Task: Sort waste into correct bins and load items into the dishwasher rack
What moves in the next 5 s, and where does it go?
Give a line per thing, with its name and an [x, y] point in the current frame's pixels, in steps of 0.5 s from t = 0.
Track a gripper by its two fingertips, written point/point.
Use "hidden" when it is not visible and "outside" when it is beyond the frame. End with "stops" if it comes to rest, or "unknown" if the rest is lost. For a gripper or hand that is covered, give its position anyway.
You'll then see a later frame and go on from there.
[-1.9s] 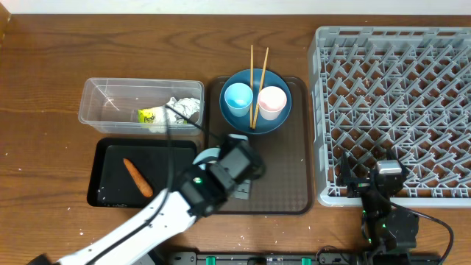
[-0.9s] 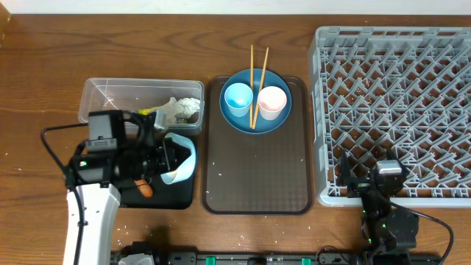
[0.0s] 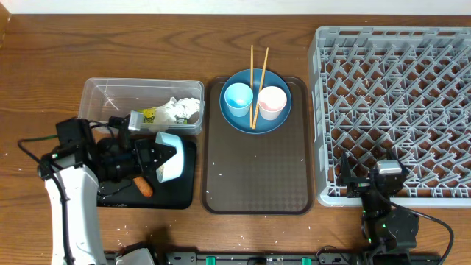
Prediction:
light blue bowl: [169, 157] [160, 157] [159, 163] [163, 164] [165, 165] [165, 166] [165, 162] [165, 159] [163, 156] [161, 153] [153, 155]
white rice: [160, 172] [151, 172] [154, 181] [159, 186] [160, 187] [161, 188] [161, 186] [162, 185] [161, 184] [160, 183] [160, 180]
robot's left gripper: [174, 151]/[174, 151] [163, 151]/[163, 151] [157, 155]/[157, 154] [159, 153]/[159, 153] [160, 154]/[160, 153] [162, 157]/[162, 157] [164, 158]/[164, 157] [161, 152]/[161, 151] [162, 152]/[162, 152] [157, 146]/[157, 146] [154, 148]/[154, 148]

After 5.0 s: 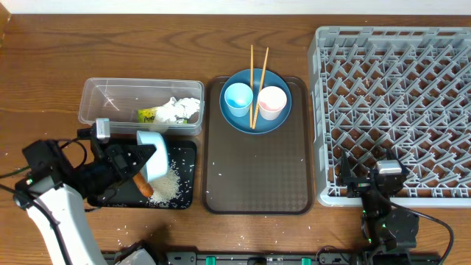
light blue bowl: [153, 155] [186, 155] [230, 163] [267, 169] [275, 174] [278, 176] stops
dark blue plate: [255, 102] [255, 102] [255, 102] [255, 102] [255, 102] [255, 102] [255, 102] [255, 102] [255, 103] [262, 116] [263, 119]
light blue cup: [238, 99] [238, 99] [238, 99] [238, 99] [238, 99] [238, 99] [238, 99] [238, 99] [238, 100] [244, 111] [246, 113]
pink cup: [272, 102] [272, 102] [272, 102] [272, 102] [272, 102] [272, 102] [272, 102] [272, 102] [272, 104] [276, 120] [277, 124]
wooden chopstick: [252, 86] [252, 86] [252, 86] [252, 86] [252, 86] [252, 86] [252, 86] [252, 86] [252, 87] [261, 102] [263, 105]
wooden chopstick: [261, 88] [261, 88] [261, 88] [261, 88] [261, 88] [261, 88] [261, 88] [261, 88] [261, 89] [269, 104] [271, 108]
robot's left gripper: [154, 148]/[154, 148] [198, 150]/[198, 150] [257, 164]/[258, 164] [282, 174]/[283, 174] [273, 164]/[285, 167] [239, 131]/[252, 130] [230, 123]/[242, 119] [232, 129]/[243, 124] [234, 130]/[242, 126] [236, 143]/[244, 140] [229, 147]/[241, 143]

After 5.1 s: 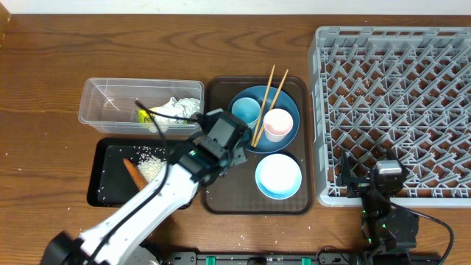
light blue bowl: [278, 176] [278, 176] [278, 176] [278, 176] [278, 176] [278, 177] [279, 180] [280, 183] [278, 182] [286, 181] [298, 187]
robot's left gripper: [226, 152]/[238, 148] [220, 180]/[221, 180] [245, 190]/[246, 190] [247, 191]/[248, 191] [248, 189]/[249, 189] [251, 188]/[253, 188] [255, 182]/[264, 182] [256, 183]/[258, 183] [253, 183]/[254, 183] [258, 180]/[259, 180] [277, 184]/[277, 184]
robot's right gripper: [344, 151]/[385, 149] [344, 151]/[385, 149] [339, 151]/[375, 150] [338, 168]/[375, 162] [333, 172]/[369, 170] [330, 182]/[365, 181] [330, 182]/[364, 181] [330, 182]/[364, 181] [323, 196]/[356, 193] [312, 203]/[339, 194] [311, 201]/[336, 192]

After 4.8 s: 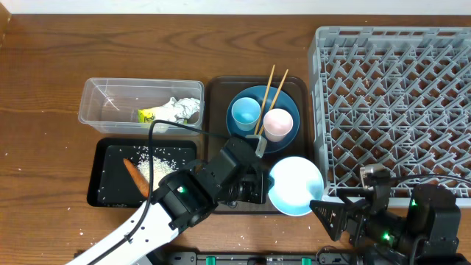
light blue bowl: [296, 185] [302, 190] [304, 189] [306, 190] stops
robot's left gripper: [272, 183]/[273, 183] [279, 186]/[280, 186] [281, 185]/[281, 185] [285, 184]/[286, 184] stops
robot's right gripper: [311, 202]/[336, 192] [313, 198]/[336, 190] [314, 194]/[336, 189] [312, 196]/[332, 191] [312, 196]/[329, 192] [310, 199]/[324, 194] [311, 200]/[325, 197] [315, 196]/[328, 194] [313, 196]/[330, 194] [313, 196]/[330, 195] [313, 198]/[327, 197]

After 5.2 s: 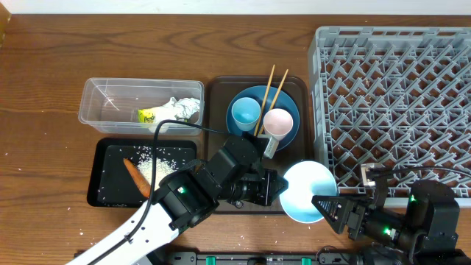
light blue bowl: [308, 191] [307, 203] [313, 194] [312, 192] [313, 192] [316, 186] [278, 197] [219, 184] [227, 176] [227, 176] [233, 175]
robot's left gripper: [286, 186]/[287, 186] [286, 186]/[288, 186] [290, 183]/[291, 183] [289, 183]/[290, 183] [287, 182]/[292, 183] [277, 165]/[286, 166] [270, 163]/[280, 164] [220, 177]/[233, 177] [202, 174]/[215, 172] [202, 172]/[210, 170] [206, 175]/[213, 173]
robot's right gripper: [314, 198]/[327, 197] [318, 194]/[331, 194] [316, 197]/[333, 198] [318, 193]/[329, 193] [320, 192]/[330, 192] [330, 181]/[342, 181] [343, 160]/[355, 161] [337, 163]/[354, 166] [335, 173]/[354, 177] [333, 174]/[353, 177] [333, 176]/[353, 179]

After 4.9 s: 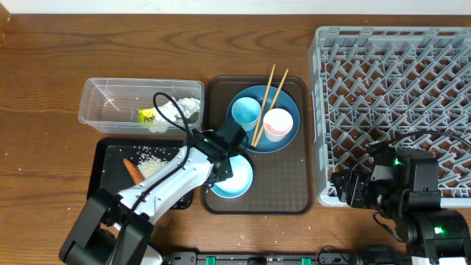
light blue bowl: [230, 176] [242, 173] [253, 171] [260, 170] [260, 171] [259, 173] [258, 174] [261, 174] [264, 172] [271, 166] [289, 183]
robot's left gripper: [206, 175]/[213, 173] [217, 177]/[221, 176] [228, 175]/[229, 175] [239, 172]/[239, 172] [239, 172]/[240, 172] [238, 173]/[239, 173] [238, 173]/[239, 173] [237, 173]/[242, 173] [233, 167]/[247, 166] [228, 162]/[243, 161] [227, 162]/[244, 161]
robot's right gripper: [333, 176]/[353, 179] [332, 177]/[354, 179] [316, 181]/[345, 182] [303, 182]/[326, 178] [292, 180]/[311, 172] [265, 175]/[281, 169] [264, 169]/[274, 165] [265, 170]/[273, 167] [267, 166]/[275, 163] [280, 149]/[290, 146] [346, 101]/[359, 101]

